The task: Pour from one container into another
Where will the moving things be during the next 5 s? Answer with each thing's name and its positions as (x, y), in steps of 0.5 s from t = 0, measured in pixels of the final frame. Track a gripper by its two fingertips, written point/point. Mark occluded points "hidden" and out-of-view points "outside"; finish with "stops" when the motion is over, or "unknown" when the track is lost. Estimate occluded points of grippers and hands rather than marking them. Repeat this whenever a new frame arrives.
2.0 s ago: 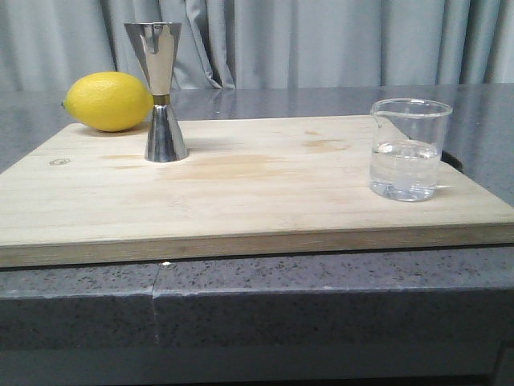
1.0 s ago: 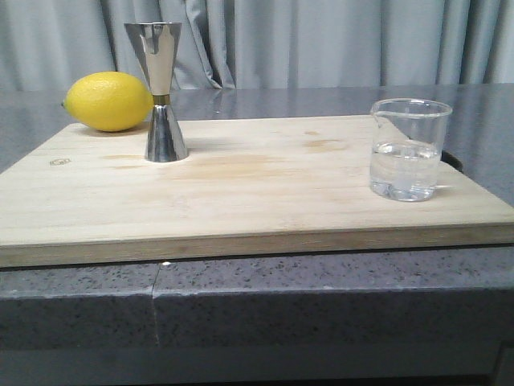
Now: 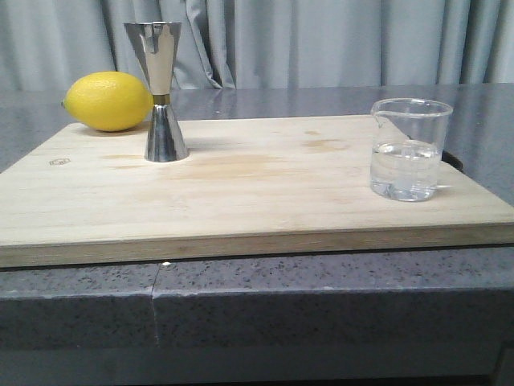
robot's left gripper: outside outside outside outside outside (1, 73)/(33, 81) (77, 89)/(101, 98) (109, 98)/(131, 108) (137, 102)/(155, 109) (153, 109)/(169, 113) (160, 109)/(175, 112)
robot's right gripper: outside outside outside outside outside outside (482, 140)/outside (485, 131)/outside (482, 137)/outside (433, 172)/(491, 152) (416, 175)/(475, 154)

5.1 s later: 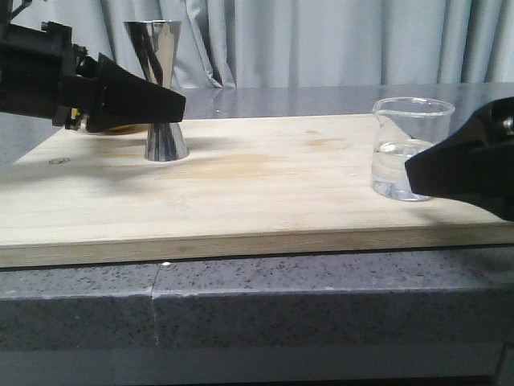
steel double-cone jigger: (159, 91) (159, 91) (159, 91) (160, 89) (164, 81) (169, 62) (169, 60) stops
small clear glass beaker: (408, 150) (408, 150) (408, 150) (408, 150) (408, 150) (408, 150) (408, 150) (408, 150) (408, 150) (411, 146) (413, 136)
robot's left gripper: (164, 107)/(178, 111) (176, 101)/(190, 104) (181, 102)/(191, 104) (185, 103)/(189, 104) (188, 97)/(192, 97) (194, 75)/(197, 75) (194, 71)/(197, 71) stops
robot's right gripper: (414, 173)/(473, 152) (415, 163)/(475, 143) (416, 161)/(475, 140) (416, 158)/(476, 138) (416, 158)/(476, 137) (417, 156)/(477, 136) (392, 168)/(451, 143) (372, 160)/(431, 137) (361, 159)/(419, 139) (362, 162)/(403, 146) (362, 156)/(403, 140)

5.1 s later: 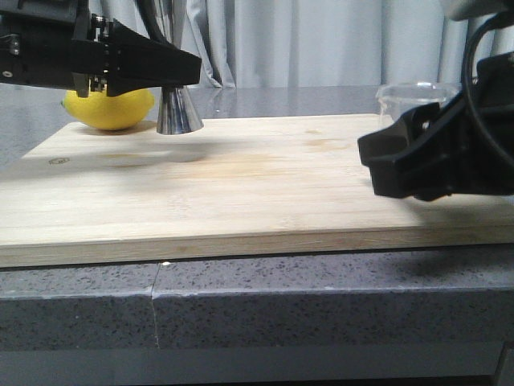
steel double-cone jigger: (170, 57) (186, 64) (202, 71) (210, 77) (215, 81) (215, 82) (215, 83) (214, 85) (216, 87) stops
small clear glass beaker: (414, 133) (376, 69) (339, 5) hidden hidden hidden hidden hidden hidden hidden hidden
robot's left gripper: (195, 71)/(198, 71) (196, 79)/(198, 79) (227, 88)/(230, 88) (241, 95)/(244, 95) (246, 100)/(248, 100) (246, 100)/(248, 100) (246, 100)/(248, 100) (246, 103)/(248, 103) (249, 105)/(251, 106) stops
robot's right gripper: (362, 147)/(403, 132) (329, 79)/(370, 67) (294, 14)/outside outside outside outside outside outside outside outside outside

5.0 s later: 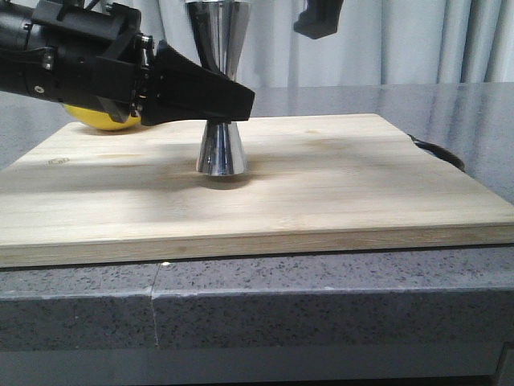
steel double-cone jigger: (219, 88) (219, 88) (219, 88) (219, 88) (219, 88) (219, 88) (219, 88) (221, 82) (221, 78) (221, 76) (222, 73)
small clear glass beaker: hidden hidden hidden hidden hidden hidden hidden hidden (350, 50) (365, 88) (351, 100)
robot's left gripper: (250, 106)/(252, 107) (250, 106)/(252, 107) (250, 106)/(252, 107) (250, 106)/(252, 107) (250, 107)/(252, 107) (250, 107)/(252, 107) (250, 107)/(252, 108) (252, 96)/(254, 96) (252, 97)/(254, 98) (253, 94)/(255, 94) (253, 93)/(255, 94)
robot's right gripper: outside outside outside outside outside outside outside outside (326, 75)/(357, 61) (334, 96)/(367, 87) (321, 114)/(353, 105)

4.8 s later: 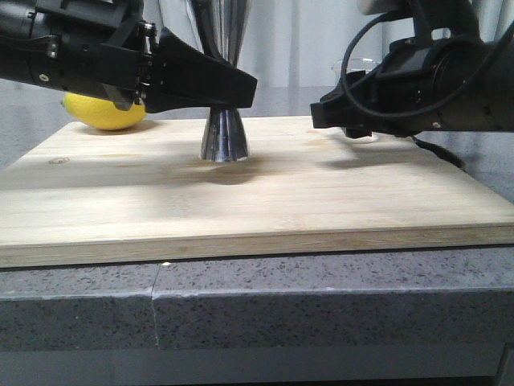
steel double-cone jigger: (222, 73) (222, 73) (222, 73) (222, 73) (222, 72) (215, 70) (181, 60) (147, 54) (128, 51) (130, 59) (137, 60)
small clear glass beaker: (357, 101) (343, 100) (336, 102) (335, 104) stops
robot's left gripper: (253, 93)/(255, 93) (253, 93)/(255, 94) (253, 93)/(255, 93) (253, 93)/(255, 93) (253, 92)/(255, 93) (253, 92)/(255, 93) (218, 76)/(220, 76) (177, 71)/(178, 71) (157, 66)/(159, 67) (160, 74)/(162, 75) (165, 73)/(167, 74)
robot's right gripper: (325, 109)/(358, 100) (312, 100)/(343, 92) (306, 118)/(336, 110) (306, 118)/(336, 109) (297, 116)/(343, 104) (292, 65)/(342, 53) outside outside outside stops

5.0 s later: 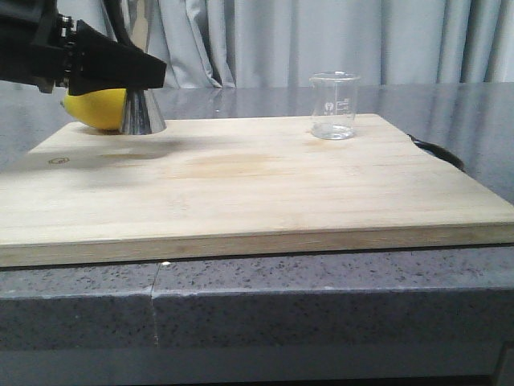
steel double-cone jigger: (137, 60) (145, 73) (153, 87) stops
robot's left gripper: (165, 73)/(167, 74) (180, 74)/(181, 76) (183, 100)/(185, 102) (185, 104)/(187, 105) (185, 103)/(187, 105) (184, 104)/(187, 106) (182, 108)/(189, 110) (149, 88)/(153, 92) (23, 21)/(29, 19) outside outside

